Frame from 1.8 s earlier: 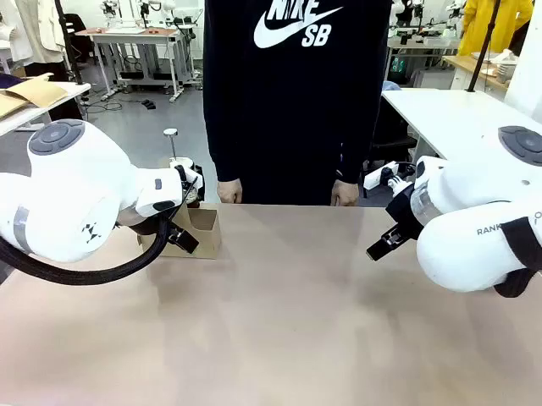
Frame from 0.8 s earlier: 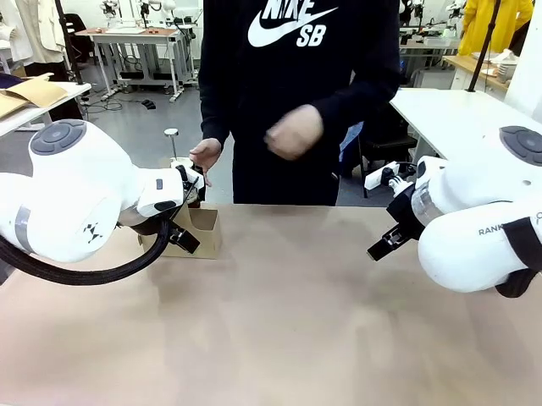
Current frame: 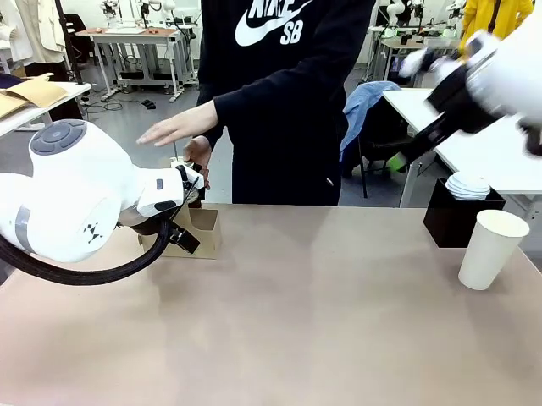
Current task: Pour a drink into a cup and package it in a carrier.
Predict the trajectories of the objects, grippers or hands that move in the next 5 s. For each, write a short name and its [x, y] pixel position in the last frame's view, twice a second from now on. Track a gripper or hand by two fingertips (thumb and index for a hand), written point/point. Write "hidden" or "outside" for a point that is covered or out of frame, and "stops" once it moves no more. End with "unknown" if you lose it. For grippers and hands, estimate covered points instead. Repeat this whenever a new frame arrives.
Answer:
hand on the right: [163, 129]/[137, 142] [163, 129]/[137, 146] [162, 122]/[137, 148] [162, 122]/[138, 151] [163, 125]/[139, 156] [162, 127]/[141, 158] [161, 129]/[143, 162] [162, 134]/[146, 166] [164, 139]/[149, 168] [165, 142]/[150, 170] [170, 139]/[154, 165]
robot's right gripper: [423, 141]/[398, 156] outside outside outside outside [530, 222]/outside [526, 226]/[540, 248] [516, 227]/[526, 248] [503, 234]/[513, 255] [483, 239]/[494, 259] [461, 241]/[471, 260]

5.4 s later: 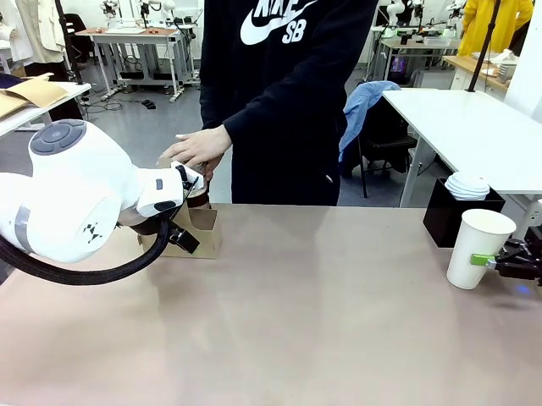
glass French press: [191, 184] [205, 151] [214, 131] [219, 133] [240, 133] [282, 134] [311, 130] [321, 128] [324, 128] [329, 127] [331, 127]
white paper cup: [478, 249] [462, 232] [422, 202] [371, 174] [354, 175] [352, 179] stops
hand on the left: [193, 157]/[200, 170] [198, 124]/[203, 138] [199, 102]/[202, 117] [202, 103]/[202, 122] [226, 101]/[223, 122] [272, 103]/[267, 120] [313, 99]/[306, 112] [331, 94]/[324, 107] [339, 94]/[333, 106] [346, 95]/[341, 106] [349, 94]/[345, 105]
hand on the right: [175, 136]/[158, 159] [200, 101]/[186, 119] [212, 77]/[205, 91] [211, 78]/[212, 92] [233, 80]/[238, 94] [277, 84]/[290, 96] [313, 89]/[334, 101] [329, 91]/[354, 112] [337, 92]/[361, 123] [342, 94]/[363, 126] [345, 95]/[365, 127]
robot's right gripper: [461, 243]/[470, 260] [457, 236]/[464, 252] [413, 199]/[405, 207] [360, 164]/[347, 171] [349, 172]/[337, 178] stops

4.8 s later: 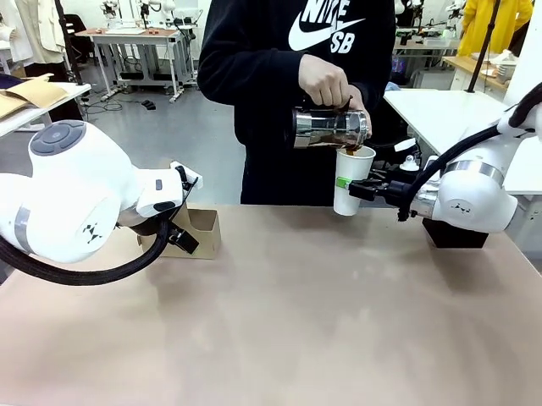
glass French press: [331, 127] [332, 126] [324, 135] [265, 154] [205, 173] [174, 186] stops
hand on the left: [349, 95]/[345, 106] [350, 93]/[346, 104] [330, 96]/[320, 112] [268, 119]/[263, 134] [206, 141]/[206, 155] [180, 156]/[183, 167] [175, 159]/[183, 167] [214, 202]/[208, 209] [242, 203]/[236, 210] [275, 197]/[272, 213] [312, 187]/[315, 218]
hand on the right: [345, 95]/[365, 127] [346, 95]/[365, 126] [327, 93]/[352, 109] [270, 115]/[276, 125] [212, 136]/[199, 141] [180, 150]/[162, 155] [202, 146]/[198, 153] [335, 186]/[340, 195] [413, 171]/[421, 181] [417, 157]/[428, 166] [374, 145]/[387, 150]

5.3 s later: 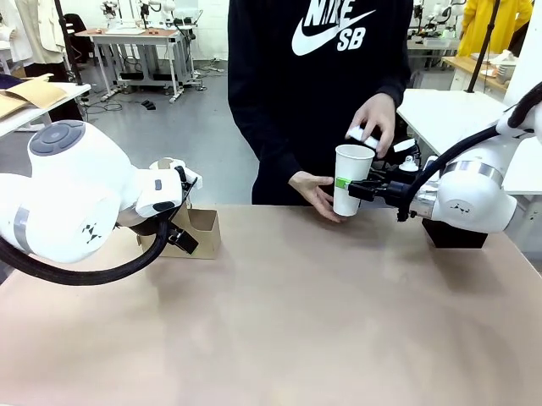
glass French press: [173, 188] [173, 188] [173, 188] [173, 188] [173, 188] [173, 188] [180, 183] [223, 167] [298, 156] [364, 140] [392, 111]
white paper cup: [351, 179] [350, 180] [350, 181] [351, 181] [351, 181] [351, 181] [351, 181] [352, 167] [361, 126] [381, 74] [399, 45]
white plastic lid: [365, 138] [360, 146] [357, 153] [357, 154] [357, 153] [357, 153] [357, 153] [358, 138] [368, 88] [378, 49] hidden
hand on the left: [334, 180]/[341, 221] [336, 175]/[338, 215] [337, 173]/[337, 213] [307, 179]/[303, 203] [224, 199]/[217, 204] [187, 170]/[190, 178] [180, 155]/[187, 166] [221, 137]/[221, 151] [288, 129]/[287, 142] [352, 124]/[352, 134] [382, 101]/[381, 110]
hand on the right: [347, 137]/[362, 140] [341, 142]/[352, 153] [336, 147]/[346, 162] [349, 157]/[359, 168] [342, 189]/[349, 198] [333, 197]/[340, 203] [337, 197]/[343, 204] outside outside outside outside
robot's right gripper: [349, 175]/[336, 181] [349, 175]/[336, 181] [349, 176]/[337, 182] [349, 177]/[336, 183] [349, 177]/[336, 183] [349, 177]/[336, 183] [349, 177]/[336, 183] [348, 171]/[335, 177] [355, 125]/[342, 130] [374, 68]/[361, 70] [394, 39]/[381, 41]

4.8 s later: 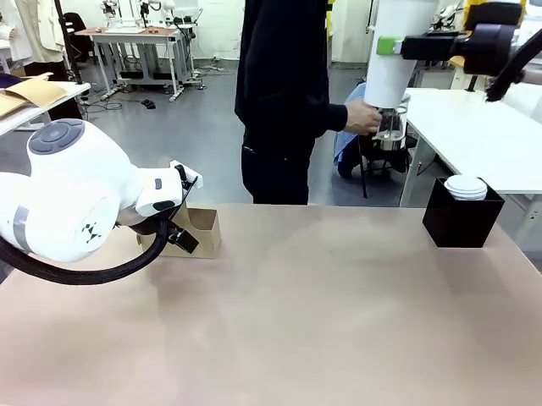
glass French press: [390, 121] [395, 95] [420, 86] [448, 84] [465, 93] [475, 102] [479, 105] stops
hand on the left: [381, 113]/[380, 121] [383, 84]/[383, 93] [413, 77]/[412, 86] [446, 76]/[445, 86] [463, 85]/[461, 94] [472, 95]/[468, 103] [476, 98]/[471, 106] [463, 101]/[461, 111] [404, 135]/[398, 140] [385, 149]/[393, 152] [382, 151]/[391, 154]
robot's left gripper: [196, 252]/[168, 233] [196, 252]/[168, 233] [196, 252]/[168, 233] [195, 251]/[168, 232] [191, 205]/[158, 186] [187, 152]/[145, 140] [192, 169]/[153, 162] [176, 174]/[165, 172] [178, 177]/[170, 175] [174, 176]/[173, 176] [176, 175]/[175, 175]

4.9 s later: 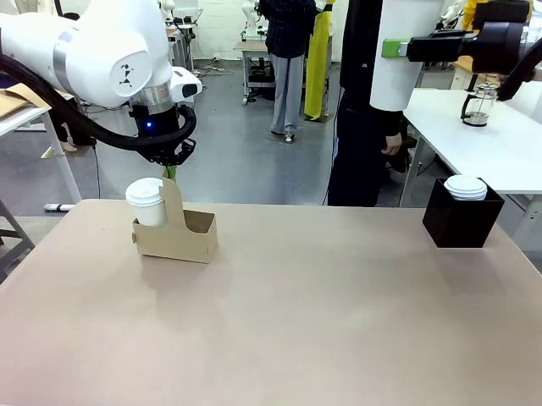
white paper cup: [402, 46] [402, 46] [402, 46] [402, 46] [402, 46] [402, 46] [402, 46] [402, 46] [401, 48] [381, 109] [375, 156]
white plastic lid: hidden hidden hidden hidden hidden hidden hidden hidden hidden [390, 58] [383, 112]
cardboard cup carrier: [174, 223] [190, 213] [232, 237] [275, 262] [284, 276] [284, 280] stops
white lidded paper cup: [151, 212] [163, 204] [205, 228] [247, 252] [257, 267] [257, 273] stops
hand on the left: [382, 151]/[390, 154] [384, 151]/[391, 154] [385, 151]/[392, 154] [386, 151]/[394, 153] [386, 151]/[394, 153] [385, 149]/[394, 152] [385, 151]/[394, 153] [383, 149]/[390, 151] [364, 144]/[372, 147] [339, 140]/[346, 144] [326, 147]/[320, 150]
robot's left gripper: [175, 176]/[174, 176] [187, 162]/[186, 162] [240, 166]/[239, 166] [279, 204]/[278, 204] [290, 222]/[289, 222] [291, 231]/[290, 231] [290, 231]/[289, 231] [290, 231]/[289, 231] [314, 222]/[272, 221] [319, 176]/[273, 178] [225, 162]/[186, 154]
robot's right gripper: [396, 44]/[383, 46] [396, 44]/[383, 46] [396, 44]/[383, 46] [396, 44]/[383, 46] [396, 44]/[383, 46] [396, 44]/[383, 46] [396, 44]/[383, 46] [396, 44]/[383, 46] [395, 47]/[382, 49] [368, 105]/[367, 108] [360, 150]/[363, 160]

